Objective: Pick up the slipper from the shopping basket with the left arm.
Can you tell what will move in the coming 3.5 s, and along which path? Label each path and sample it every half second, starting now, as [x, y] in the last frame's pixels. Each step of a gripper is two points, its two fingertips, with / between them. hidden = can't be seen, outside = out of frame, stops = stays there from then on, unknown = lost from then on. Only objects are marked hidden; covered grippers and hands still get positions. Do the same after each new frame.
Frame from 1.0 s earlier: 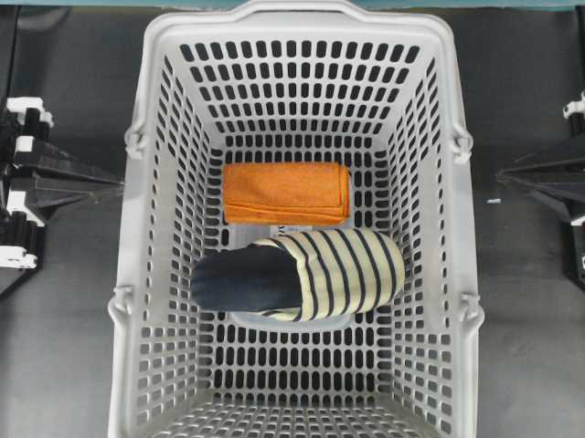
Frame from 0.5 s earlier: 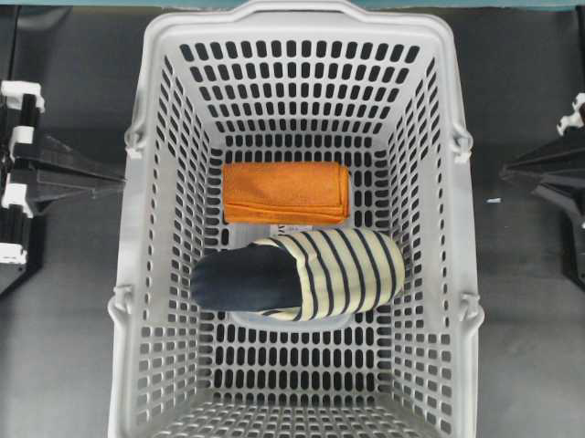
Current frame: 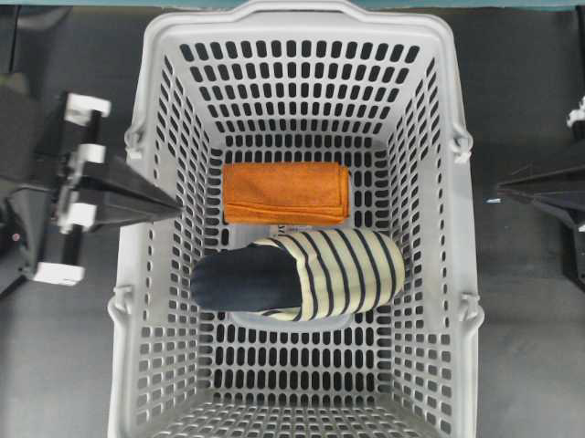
striped slipper with navy insole: [298, 276] [298, 276] [298, 276] [298, 276] [297, 274] [296, 272] [302, 266] [313, 258]
robot's left gripper: [180, 205]/[179, 213] [254, 235]/[253, 242] [300, 254]/[299, 293] [339, 254]/[338, 326] [327, 266]/[326, 307] [327, 279]/[327, 288] [345, 263]/[344, 275] [362, 263]/[361, 275]
robot's right gripper: [520, 201]/[518, 187] [530, 204]/[528, 190] [551, 206]/[550, 192] [551, 206]/[550, 193] [550, 208]/[549, 194] stops

